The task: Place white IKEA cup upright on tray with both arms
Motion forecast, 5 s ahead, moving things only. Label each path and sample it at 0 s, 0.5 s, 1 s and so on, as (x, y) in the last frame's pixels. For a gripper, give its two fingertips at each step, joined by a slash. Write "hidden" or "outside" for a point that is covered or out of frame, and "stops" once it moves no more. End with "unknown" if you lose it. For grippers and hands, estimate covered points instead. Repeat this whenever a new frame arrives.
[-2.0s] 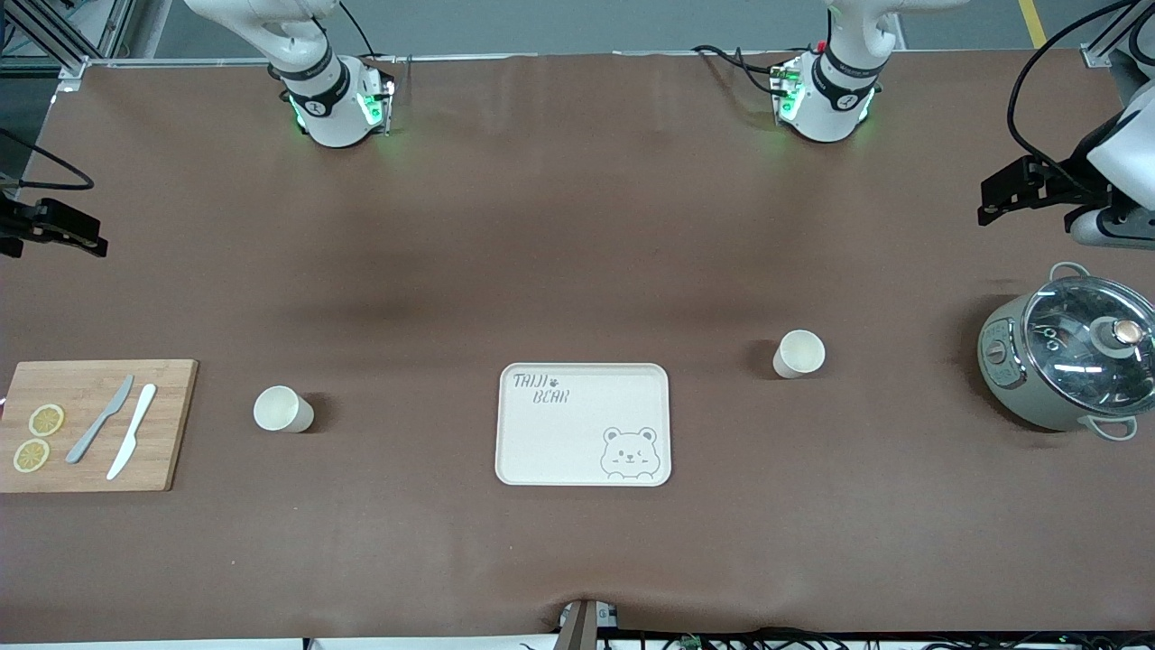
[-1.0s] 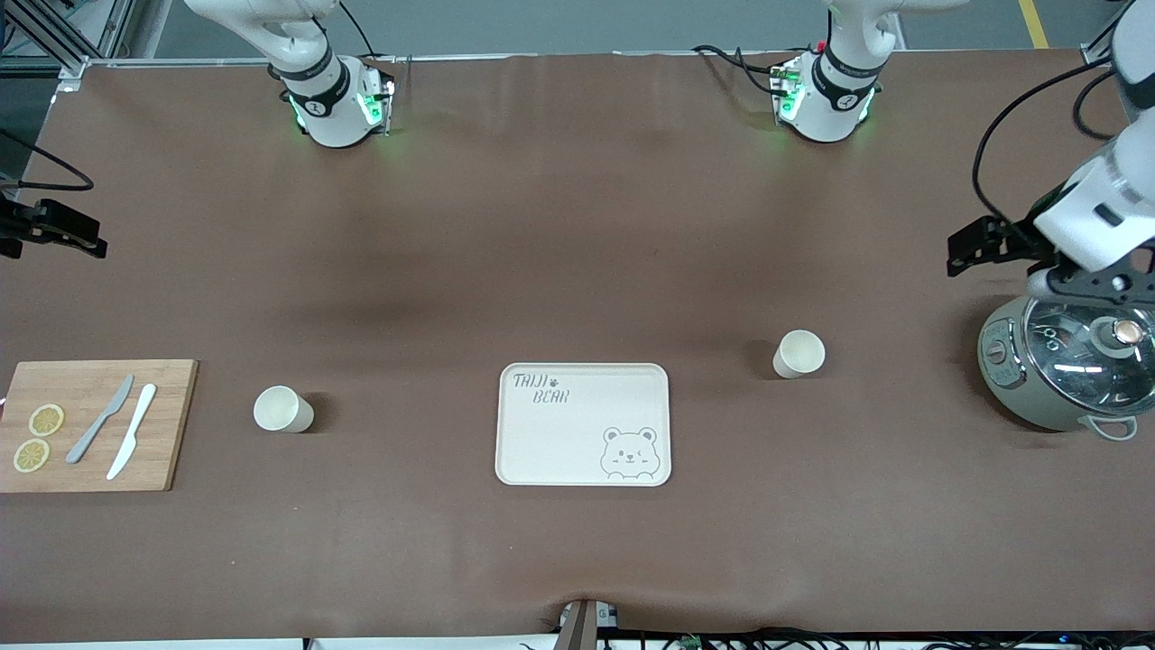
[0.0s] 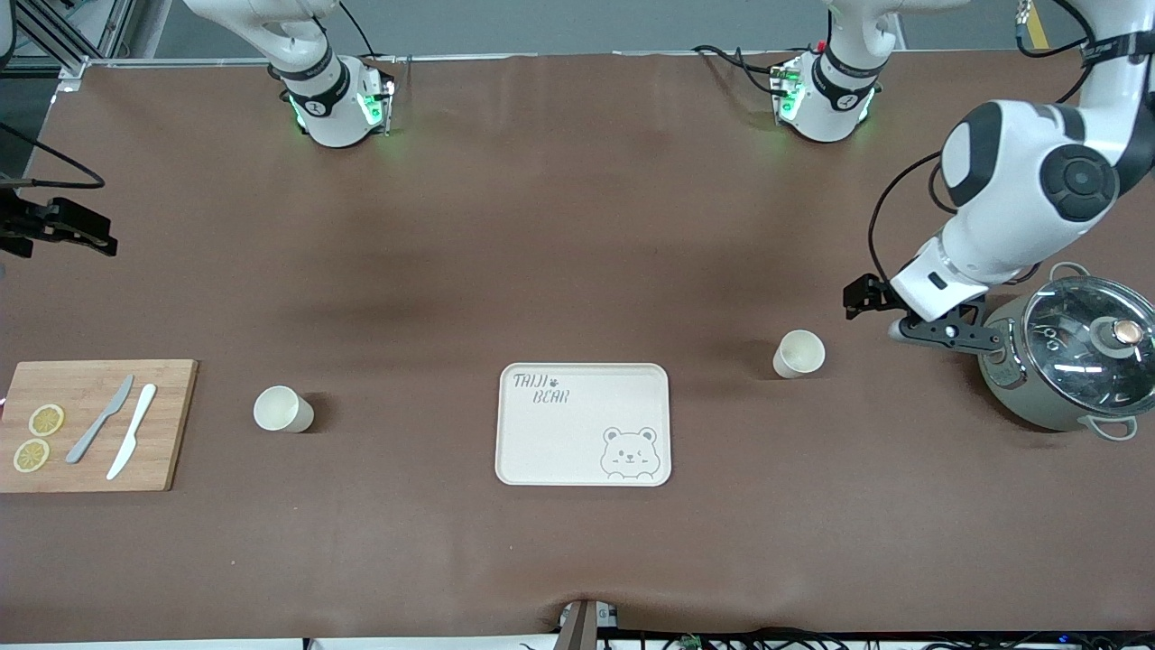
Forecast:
white cup: (798, 354) (798, 354) (798, 354) (798, 354) (798, 354) (797, 360) (769, 378) (706, 395) (676, 402) (647, 408) (623, 414)
robot's left gripper: (851, 314)/(909, 323) (824, 328)/(878, 336) (800, 347)/(849, 354) (796, 350)/(843, 358) (806, 357)/(828, 359) (814, 368)/(816, 368) (789, 384)/(791, 384) (714, 397)/(716, 397) (661, 403)/(662, 402) (638, 406)/(640, 406) (636, 415)/(638, 414)
robot's right gripper: (35, 251)/(113, 249) (84, 303)/(158, 299) (166, 385)/(228, 380) (201, 399)/(258, 389) (206, 412)/(261, 396) (204, 418)/(258, 402) (219, 423)/(270, 408) (228, 426)/(278, 411) (237, 426)/(281, 413) (261, 424)/(288, 418) (272, 422)/(283, 420)

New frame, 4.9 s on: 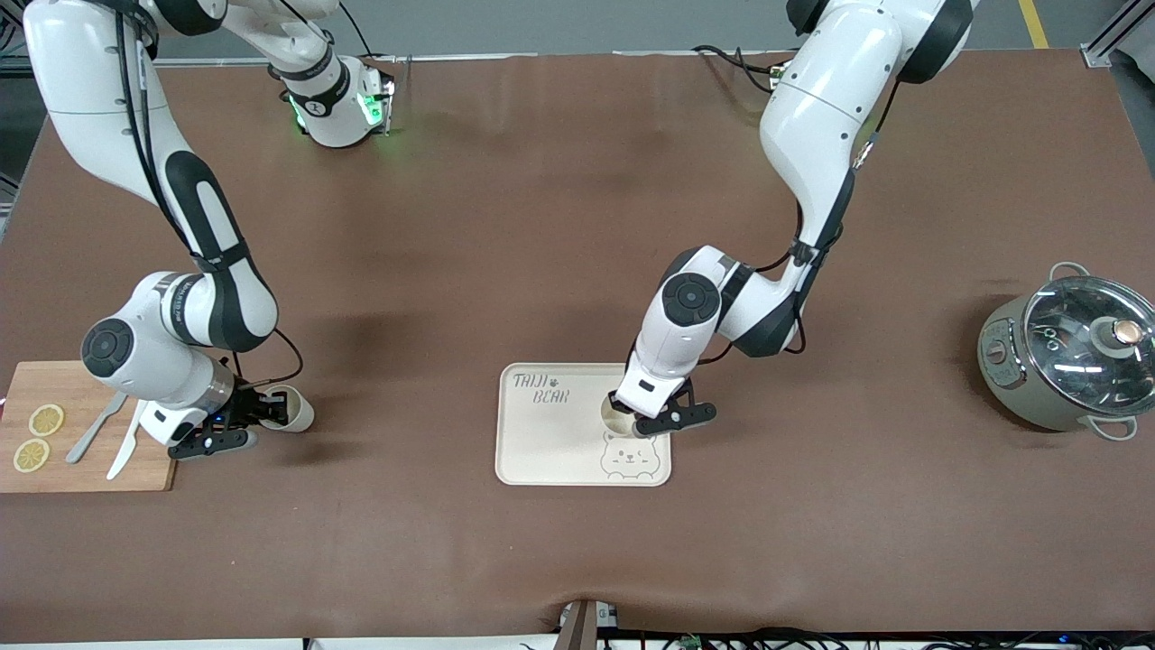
white cup: (283, 410) (287, 412) (291, 413) (297, 413) (346, 410) (435, 397) (492, 399) (524, 401) (542, 402) stops
robot's left gripper: (636, 414)/(638, 413) (636, 418)/(643, 416) (624, 418)/(665, 406) (634, 405)/(684, 389) (732, 384)/(793, 371) (864, 385)/(932, 375) (914, 351)/(986, 341) (949, 259)/(1026, 252) (952, 258)/(1031, 262) (1015, 251)/(1095, 256) (1016, 247)/(1096, 253)
robot's right gripper: (270, 422)/(284, 420) (276, 421)/(278, 421) (277, 420)/(280, 420) (278, 418)/(280, 417) (330, 409)/(332, 409) (422, 389)/(424, 390) (480, 392)/(482, 393) (511, 396)/(513, 397) (534, 398)/(536, 399) stops

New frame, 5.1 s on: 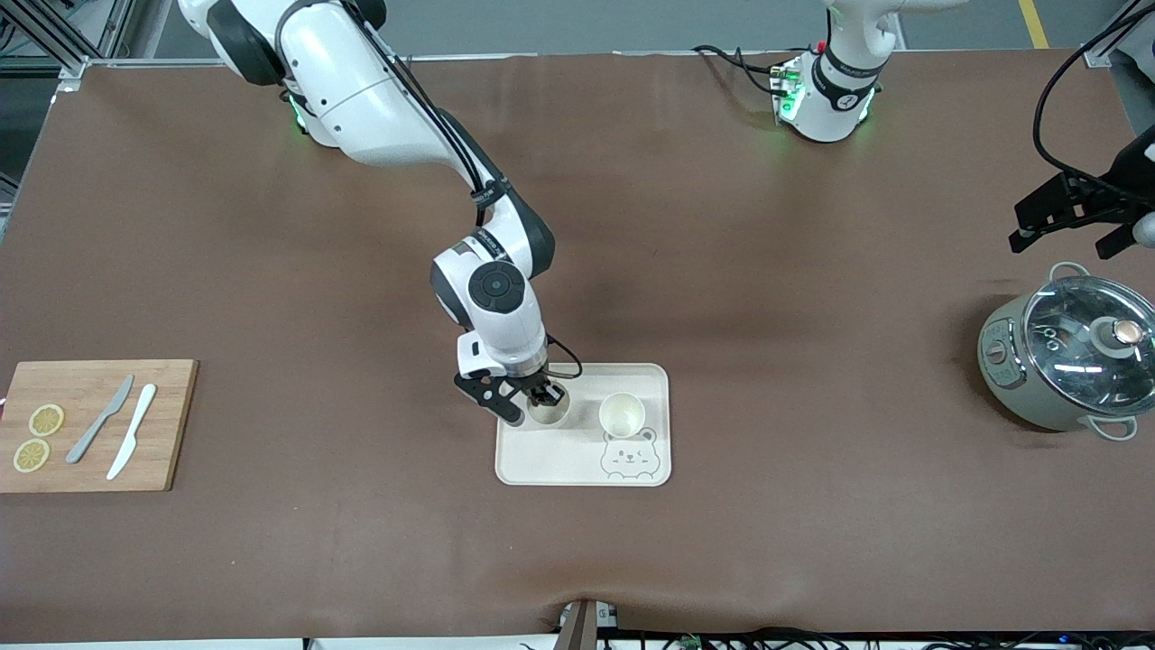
robot's left gripper: (1016, 247)/(1096, 253) (1026, 238)/(1108, 246) (1024, 233)/(1106, 244) (1021, 233)/(1104, 243) (1014, 220)/(1096, 234) stops
robot's right gripper: (535, 399)/(537, 400) (532, 397)/(539, 402) (517, 386)/(552, 409) (512, 387)/(551, 411) (497, 368)/(539, 395) (433, 291)/(486, 319) (278, 230)/(343, 254) (144, 247)/(213, 260) (90, 250)/(163, 261) (41, 239)/(108, 249) (59, 241)/(125, 249)

